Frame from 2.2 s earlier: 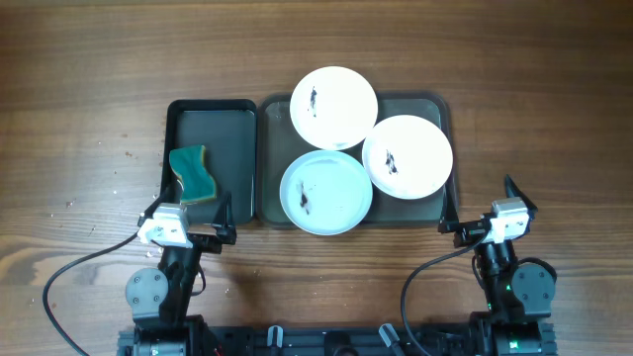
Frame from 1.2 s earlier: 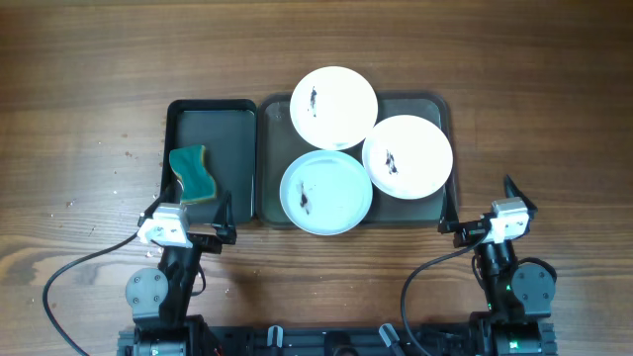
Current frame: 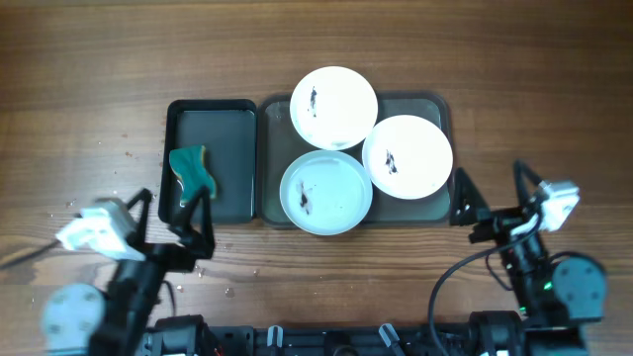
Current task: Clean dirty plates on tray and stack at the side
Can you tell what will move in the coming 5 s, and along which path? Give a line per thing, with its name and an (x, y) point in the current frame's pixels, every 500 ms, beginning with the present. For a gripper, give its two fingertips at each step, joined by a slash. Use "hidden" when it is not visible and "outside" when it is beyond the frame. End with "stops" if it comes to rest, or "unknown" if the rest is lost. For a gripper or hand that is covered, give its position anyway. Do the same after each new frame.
green and yellow sponge: (193, 175) (193, 175) (193, 175) (193, 175) (193, 175) (194, 176) (194, 178) (194, 178) (195, 156) (196, 122) (193, 103)
robot's left gripper: (147, 186)/(201, 185) (138, 144)/(195, 124) (165, 145)/(188, 135) (164, 159)/(199, 143) (179, 177)/(207, 164) (186, 185)/(212, 173) (181, 179)/(207, 168) (184, 181)/(205, 172) (197, 175)/(197, 175) (196, 112)/(196, 112) (193, 96)/(193, 96)
robot's right gripper: (462, 165)/(517, 157) (455, 132)/(512, 130) (424, 135)/(449, 137) (392, 142)/(419, 142) (392, 145)/(418, 146) (392, 146)/(419, 146) (392, 146)/(419, 147) (391, 145)/(419, 146) (391, 145)/(419, 146) (393, 144)/(420, 145) (400, 132)/(432, 132)

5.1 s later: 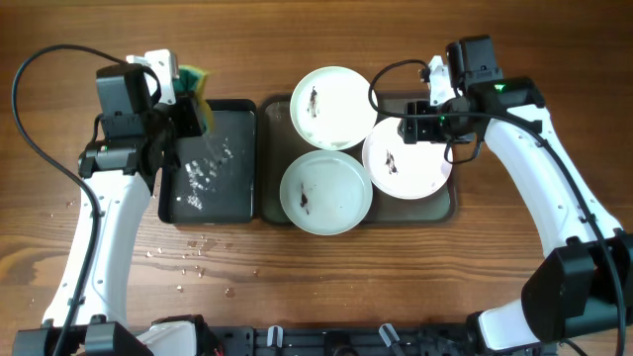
green and yellow sponge: (193, 99) (199, 115) (203, 113) (203, 110) (203, 112) (204, 114) (204, 116) stops
robot's left gripper: (194, 101)/(194, 100) (199, 114)/(200, 114) (203, 113)/(203, 113) (202, 110)/(202, 110) (203, 112)/(203, 112) (203, 114)/(203, 114) (204, 117)/(204, 117) stops
robot's right gripper: (400, 129)/(432, 129) (407, 151)/(424, 152) (369, 185)/(389, 183) (363, 179)/(377, 176) (365, 174)/(376, 172) (367, 180)/(368, 180) (364, 172)/(364, 172) (345, 165)/(357, 162) (345, 164)/(355, 159) (347, 164)/(353, 159) (351, 165)/(351, 165)

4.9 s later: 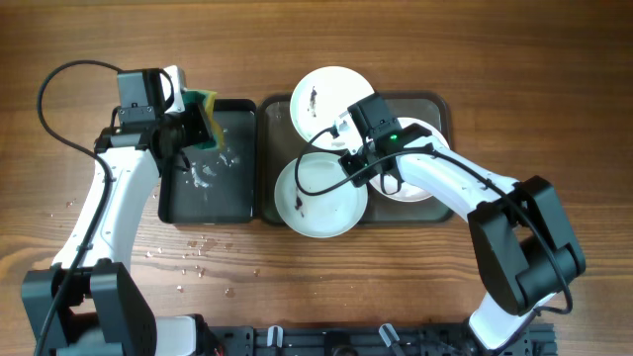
green and yellow sponge: (204, 120) (204, 121) (204, 124) (204, 124) (204, 124) (205, 133) (207, 140) (204, 135) (214, 123) (244, 110) (273, 130)
light blue plate: (320, 195) (321, 185) (329, 177) stops
white plate with dark smear: (333, 108) (335, 102) (337, 93) stops
robot's left gripper: (204, 120)/(204, 120) (204, 122)/(204, 122) (205, 124)/(205, 124) (205, 124)/(205, 124) (205, 125)/(205, 124) (206, 131)/(206, 130) (207, 141)/(208, 140) (207, 139)/(207, 139) (197, 112)/(197, 112) (253, 109)/(253, 109) (279, 131)/(279, 131)
robot's right gripper: (351, 165)/(351, 165) (357, 160)/(357, 160) (364, 153)/(365, 153) (325, 144)/(361, 128) (403, 53)/(460, 47) (436, 51)/(494, 51) (436, 51)/(494, 51) (436, 51)/(494, 51) (421, 50)/(446, 53) (363, 144)/(385, 141) (356, 157)/(367, 153)

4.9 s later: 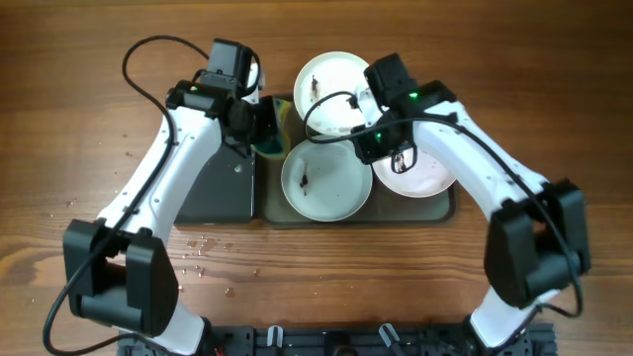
green and yellow sponge: (272, 129) (278, 135) (283, 140) (287, 142) (285, 153) (290, 165) (292, 170) (293, 173) (290, 175) stops
robot's left gripper: (275, 129)/(275, 129) (282, 135)/(282, 135) (288, 141)/(288, 141) (290, 142)/(290, 142) (289, 153)/(289, 153) (301, 164)/(301, 164) (294, 164)/(294, 164) (295, 170)/(295, 170) (294, 168)/(294, 168) (296, 174)/(296, 174) (298, 175)/(299, 175)
robot's right gripper: (357, 154)/(368, 150) (355, 153)/(362, 150) (353, 146)/(361, 143) (359, 158)/(361, 158) (356, 158)/(356, 158) (356, 156)/(356, 156) (356, 156)/(356, 156) (355, 157)/(356, 157) (354, 160)/(354, 160) stops

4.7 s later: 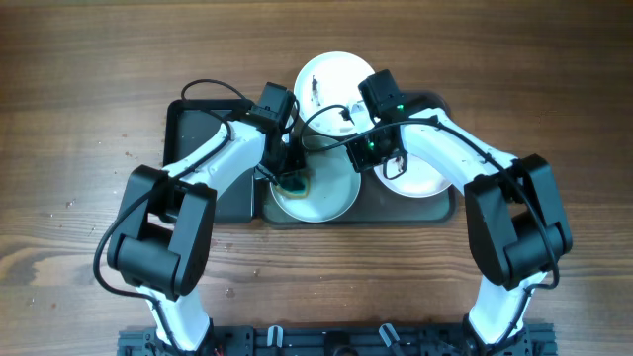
green and yellow sponge: (292, 178) (293, 178) (295, 176) (298, 174) (301, 173) (305, 174) (310, 174) (301, 184) (295, 185) (296, 184) (300, 178)
light blue plate: (315, 179) (315, 179) (316, 179) (317, 179) (316, 180) (310, 182) (304, 185) (311, 178) (313, 176) stops
robot's left gripper: (298, 175)/(298, 175) (299, 175)/(299, 175) (300, 174)/(300, 174) (302, 174)/(302, 174) (311, 172)/(311, 172) (329, 173)/(329, 173) (317, 172)/(317, 172) (303, 182)/(303, 182) (297, 182)/(297, 182) (297, 181)/(297, 181) (317, 167)/(318, 167)
robot's right gripper: (353, 161)/(354, 161) (353, 162)/(353, 162) (354, 168)/(354, 168) (354, 169)/(354, 169) (355, 170)/(355, 170) (356, 170)/(356, 170) (341, 175)/(342, 175) (349, 172)/(350, 172) (353, 171)/(353, 171) (353, 170)/(354, 171) (360, 165)/(361, 165)

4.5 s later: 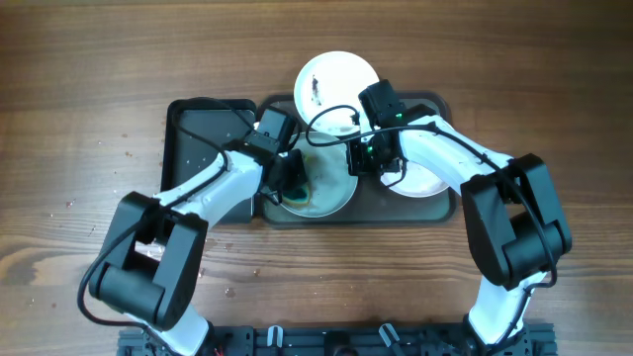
green and yellow sponge: (296, 184) (300, 178) (304, 173) (309, 171) (319, 183) (313, 172) (307, 160) (304, 162) (316, 146) (318, 143) (306, 158)
white plate with dark smear: (337, 93) (342, 90) (346, 88) stops
robot's left gripper: (297, 181)/(297, 181) (317, 167)/(318, 167) (323, 151)/(324, 151) (312, 170)/(313, 170) (322, 177)/(322, 177) (310, 134)/(311, 134) (307, 152)/(307, 152) (304, 163)/(304, 163) (322, 146)/(322, 146) (316, 127)/(316, 127) (303, 156)/(304, 156)

